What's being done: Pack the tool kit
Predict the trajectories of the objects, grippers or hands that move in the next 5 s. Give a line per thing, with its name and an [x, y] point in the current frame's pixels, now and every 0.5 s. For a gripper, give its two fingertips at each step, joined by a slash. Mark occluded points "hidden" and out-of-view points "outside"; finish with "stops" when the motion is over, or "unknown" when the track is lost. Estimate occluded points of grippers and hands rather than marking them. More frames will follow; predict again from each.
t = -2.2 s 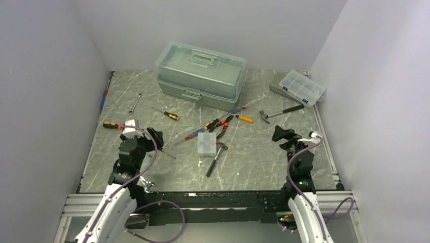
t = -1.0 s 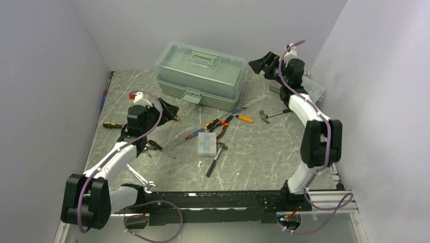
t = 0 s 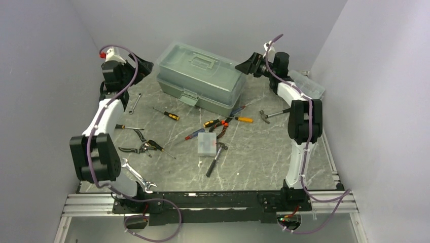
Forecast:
green toolbox with clear lid: [201, 79] [199, 86] [196, 89] [198, 90] [204, 91] [214, 92] stops
small clear plastic case: [207, 144] [205, 147] [204, 151] [204, 151] stops
small black-handled hammer: [216, 159] [216, 160] [217, 161] [218, 162] [219, 163] [220, 168] stops
blue and red screwdriver: [189, 137] [183, 140] [177, 144] stops
orange-handled screwdriver: [241, 119] [241, 123] [241, 124] [242, 125] [243, 126] [253, 135] stops
red and black pliers: [222, 127] [225, 132] [224, 134] [224, 134] [226, 136] [228, 142] stops
yellow and black screwdriver: [216, 121] [211, 131] [205, 136] [205, 136] [206, 138] stops
robot's left gripper: [140, 73]/[152, 64] [156, 83]/[165, 74] [158, 86]/[169, 78] [167, 79]/[179, 71] [179, 89]/[191, 83] [190, 96]/[204, 90] [174, 92]/[187, 86] [178, 89]/[192, 85] [191, 74]/[203, 72] [211, 72]/[224, 69] [206, 76]/[221, 73]
robot's right gripper: [235, 68]/[243, 70] [231, 87]/[241, 86] [217, 104]/[229, 102] [211, 89]/[224, 88] [219, 97]/[229, 96] [225, 102]/[240, 101] [227, 83]/[239, 83] [221, 78]/[233, 77] [220, 76]/[231, 77] [259, 68]/[270, 73] [247, 75]/[259, 80]

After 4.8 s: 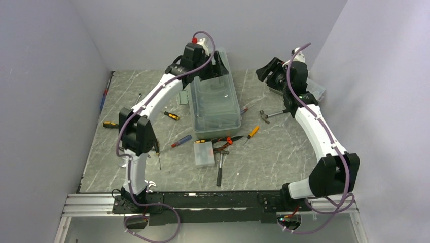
robot's left gripper: [214, 75]/[227, 72] [180, 73]/[197, 69] [189, 94]/[200, 91] [193, 104]/[205, 101] [186, 88]/[203, 86] [208, 80]/[220, 77] [213, 77]/[227, 74] [219, 78]/[234, 77] [223, 82]/[237, 80] [228, 83]/[239, 78] [230, 83]/[237, 77]
robot's right gripper: [257, 71]/[268, 76] [229, 87]/[241, 90] [224, 101]/[235, 102] [227, 108]/[239, 108] [231, 106]/[247, 106] [245, 93]/[262, 96] [252, 96]/[269, 101] [252, 97]/[269, 102] [256, 97]/[272, 102] [257, 97]/[272, 102] [246, 93]/[256, 97]

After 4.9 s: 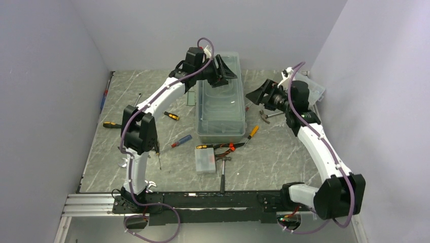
green toolbox with clear lid: [220, 97] [220, 97] [220, 97] [220, 97] [220, 97] [217, 96] [216, 94] [219, 93] [224, 91] [230, 90] [230, 91]
robot's left gripper: [230, 83]/[237, 77] [230, 83]/[236, 77] [229, 84]/[236, 78] [224, 82]/[231, 75] [182, 71]/[194, 64] [174, 100]/[184, 93] [176, 100]/[182, 95] [181, 101]/[181, 100] [181, 100]/[181, 100] [180, 99]/[180, 99] [175, 92]/[175, 92]
robot's right gripper: [247, 95]/[258, 99] [238, 86]/[242, 89] [230, 84]/[233, 86] [226, 82]/[228, 83] [224, 80]/[225, 81] [220, 77]/[221, 77] [222, 75]/[222, 75] [228, 71]/[229, 71] [248, 67]/[249, 67] [271, 73]/[271, 73] [272, 83]/[275, 86]

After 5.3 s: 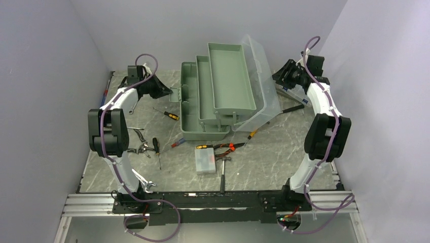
robot's left gripper: [171, 92]/[171, 92] [170, 95]/[170, 95] [172, 99]/[172, 99] [172, 99]/[172, 99] [168, 101]/[171, 99] [152, 101]/[165, 93] [141, 111]/[152, 99] [144, 111]/[152, 100] [144, 118]/[154, 106] [163, 115]/[179, 109] [166, 121]/[182, 116]
robot's right gripper: [270, 77]/[276, 82] [273, 74]/[284, 81] [265, 68]/[280, 74] [264, 77]/[280, 81] [247, 77]/[265, 77] [247, 74]/[266, 73] [249, 72]/[268, 72] [247, 73]/[266, 74] [247, 74]/[266, 75] [290, 81]/[305, 88] [272, 107]/[281, 113]

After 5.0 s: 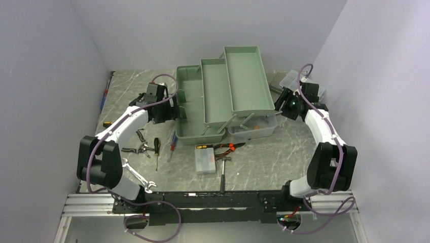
green toolbox with clear lid: [225, 96] [224, 96] [218, 90] [205, 88] [191, 92] [189, 93] [192, 92] [206, 91] [215, 91] stops
yellow and black screwdriver: hidden hidden [160, 115] hidden [143, 124] stops
blue and red screwdriver: [173, 146] [173, 146] [173, 146] [171, 147] [164, 151] [165, 153] [170, 150] [173, 146] stops
orange-handled screwdriver: [251, 136] [251, 136] [251, 136] [251, 136] [251, 136] [251, 136] [251, 136] [252, 136] [253, 138] [258, 141] [264, 144]
robot's left gripper: [166, 121]/[181, 116] [173, 122]/[182, 120] [176, 119]/[176, 119] [167, 116]/[167, 116] [152, 123]/[152, 123] [144, 123]/[144, 123] [151, 121]/[151, 121] [168, 113]/[168, 113] [170, 112]/[174, 111] [152, 100]/[166, 94] [138, 116]/[154, 111]
robot's right gripper: [272, 107]/[282, 113] [267, 111]/[270, 112] [264, 100]/[265, 100] [251, 93]/[251, 93] [234, 99]/[235, 99] [227, 99]/[227, 99] [234, 104]/[235, 104] [252, 109]/[253, 109] [251, 106]/[261, 109] [268, 91]/[279, 97] [272, 81]/[284, 87]

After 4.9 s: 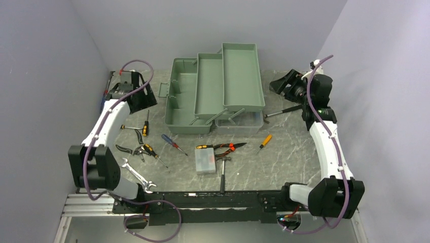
yellow and black screwdriver: [146, 124] [146, 124] [146, 123] [177, 102] [204, 86] [215, 95] [218, 95] stops
robot's left gripper: [137, 110]/[153, 104] [141, 126]/[152, 123] [147, 129]/[147, 129] [160, 100]/[162, 100] [203, 91]/[204, 91] [201, 91]/[216, 89] [163, 94]/[183, 92] [146, 133]/[165, 126] [145, 141]/[162, 132] [137, 152]/[152, 139] [138, 153]/[152, 140]
robot's right gripper: [272, 83]/[283, 88] [270, 80]/[280, 85] [269, 81]/[279, 85] [267, 81]/[276, 85] [266, 80]/[276, 84] [267, 81]/[276, 85] [240, 86]/[253, 87] [214, 128]/[232, 124] [204, 155]/[224, 150] [199, 162]/[218, 158] [195, 160]/[214, 158]

